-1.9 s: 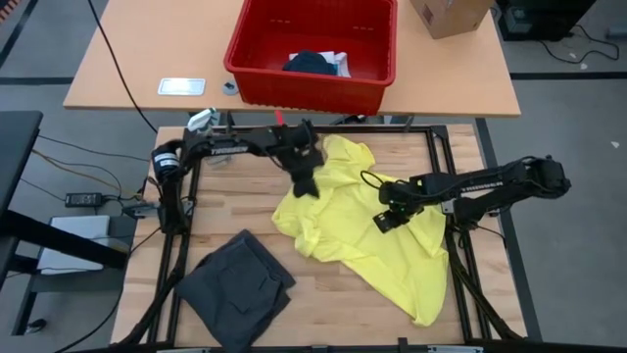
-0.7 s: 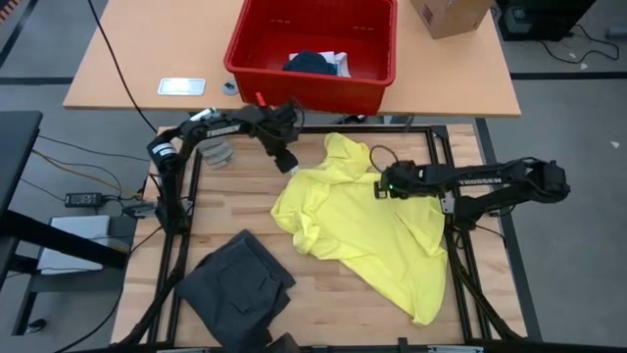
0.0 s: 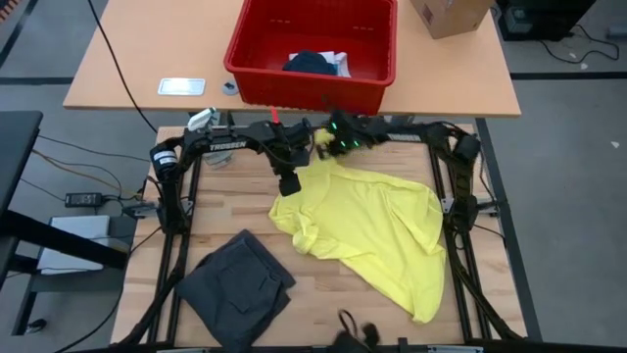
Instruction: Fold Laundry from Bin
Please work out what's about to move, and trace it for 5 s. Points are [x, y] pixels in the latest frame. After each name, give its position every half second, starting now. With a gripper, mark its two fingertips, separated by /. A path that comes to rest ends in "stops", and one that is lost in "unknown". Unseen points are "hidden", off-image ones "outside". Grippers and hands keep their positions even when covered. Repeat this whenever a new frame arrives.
yellow shirt: [367, 225] [362, 224] [356, 223] [351, 222] [351, 222] [343, 219] [334, 216] [337, 213] [339, 212] [341, 207] [342, 197]
robot's left gripper: [292, 180]/[294, 186] [295, 186]/[296, 193] [278, 194]/[280, 200] [239, 190]/[242, 195] [261, 186]/[264, 190] [262, 190]/[266, 194] [245, 192]/[248, 196] [259, 182]/[263, 186] [267, 181]/[271, 185] [278, 178]/[280, 180] [278, 152]/[280, 153]
robot's right gripper: [328, 152]/[328, 152] [331, 147]/[331, 147] [331, 178]/[331, 178] [344, 205]/[344, 205] [374, 195]/[374, 195] [374, 188]/[374, 188] [372, 182]/[372, 182] [388, 168]/[388, 168] [377, 162]/[377, 162] [351, 176]/[351, 176] [366, 145]/[366, 145]

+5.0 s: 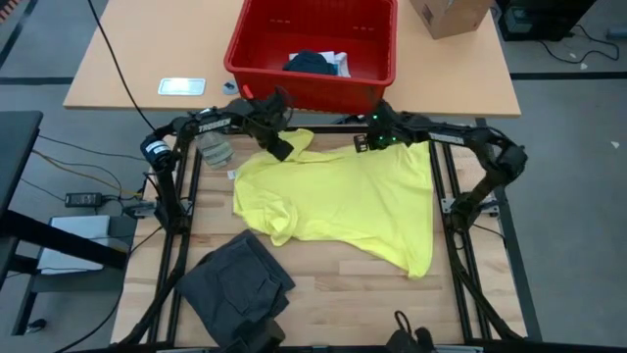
folded dark grey trousers: [236, 289] [236, 289] [236, 289] [236, 289] [237, 286] [240, 282] [242, 281] [241, 284] [240, 287] [240, 287] [231, 303]
robot's left gripper: [278, 152]/[280, 153] [274, 201]/[275, 203] [267, 226]/[267, 228] [264, 226]/[264, 232] [242, 223]/[238, 234] [256, 217]/[253, 225] [249, 223]/[249, 223] [247, 214]/[247, 214] [250, 236]/[251, 243] [259, 247]/[261, 256] [231, 308]/[230, 315]
robot's right gripper: [366, 145]/[366, 145] [364, 202]/[364, 202] [383, 228]/[383, 228] [384, 229]/[386, 225] [390, 250]/[391, 239] [404, 252]/[408, 242] [412, 261]/[415, 253] [414, 263]/[414, 263] [410, 253]/[414, 248] stops

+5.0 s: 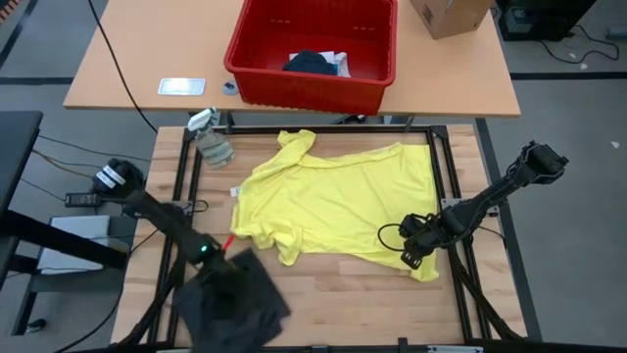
robot's left gripper: [231, 308]/[230, 315] [248, 279]/[248, 285] [251, 227]/[253, 239] [251, 235]/[250, 245] [254, 248]/[254, 250] [246, 265]/[246, 265] [242, 253]/[242, 253] [243, 250]/[243, 250] [239, 247]/[239, 247] [241, 220]/[241, 220] [233, 216]/[233, 216]
robot's right gripper: [408, 250]/[412, 244] [409, 251]/[412, 244] [405, 258]/[407, 251] [412, 270]/[413, 262] [413, 280]/[413, 273] [426, 295]/[426, 294] [422, 288]/[423, 281] [421, 297]/[423, 285] [441, 277]/[441, 276] [439, 232]/[439, 232] [428, 214]/[428, 214]

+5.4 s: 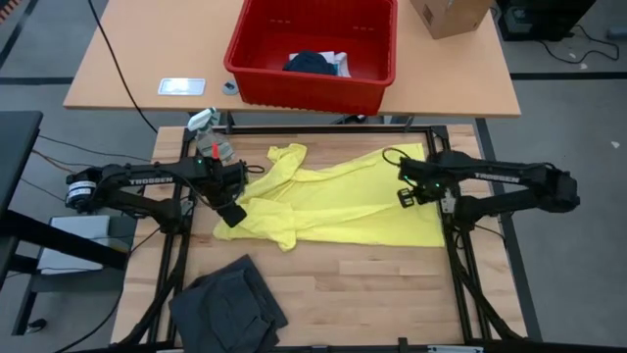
yellow shirt: [340, 202] [340, 203] [341, 204] [342, 205] [343, 206] [345, 215] [334, 230] [331, 233] [331, 233] [323, 218] [316, 207]
robot's left gripper: [230, 214]/[230, 214] [221, 219]/[229, 224] [223, 232]/[228, 239] [213, 239]/[221, 244] [214, 235]/[219, 238] [206, 234]/[206, 234] [201, 233]/[206, 237] [252, 206]/[260, 212] [271, 194]/[277, 199] [259, 165]/[259, 165] [250, 147]/[253, 149]
robot's right gripper: [420, 202]/[422, 201] [404, 209]/[414, 206] [398, 234]/[403, 232] [405, 237]/[406, 236] [404, 236]/[406, 235] [418, 254]/[418, 254] [399, 255]/[401, 252] [364, 214]/[367, 211] [361, 207]/[365, 205] [382, 191]/[383, 191] [397, 175]/[397, 175]

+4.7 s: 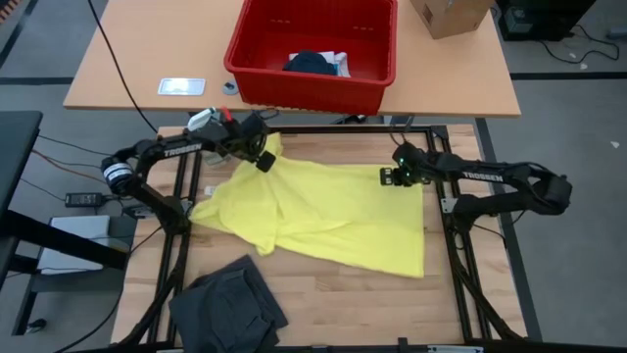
robot's left gripper: [256, 153]/[256, 153] [245, 150]/[251, 154] [262, 185]/[267, 192] [281, 210]/[286, 216] [285, 198]/[288, 206] [284, 204]/[284, 212] [285, 207]/[285, 208] [275, 182]/[275, 182] [257, 152]/[257, 152] stops
robot's right gripper: [391, 180]/[392, 180] [391, 172]/[391, 172] [394, 222]/[394, 222] [418, 237]/[419, 237] [390, 225]/[394, 223] [374, 228]/[379, 228] [368, 229]/[374, 229] [360, 226]/[365, 226] [321, 208]/[325, 207] [283, 189]/[287, 188] [287, 182]/[292, 180]

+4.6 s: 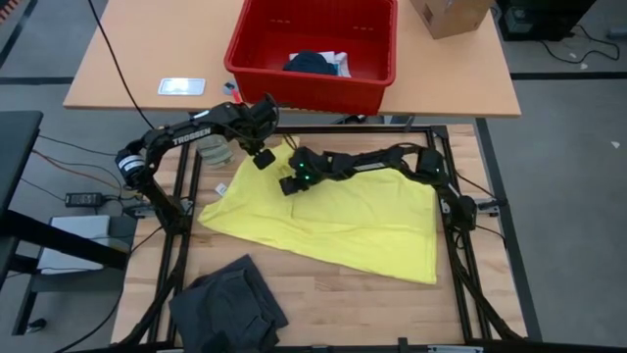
robot's left gripper: [257, 148]/[257, 148] [256, 147]/[256, 147] [255, 148]/[255, 148] [253, 150]/[253, 150] [254, 151]/[254, 151] [255, 151]/[255, 151] [258, 149]/[258, 149] [260, 153]/[260, 153] [248, 169]/[248, 169] [232, 205]/[232, 205] [238, 199]/[239, 200]
robot's right gripper: [283, 189]/[288, 187] [287, 183]/[292, 181] [288, 185]/[289, 185] [292, 187]/[294, 186] [304, 192]/[305, 192] [296, 180]/[303, 178] [291, 182]/[298, 179] [295, 181]/[295, 181] [292, 190]/[292, 189] [282, 221]/[282, 221] [284, 233]/[288, 227]

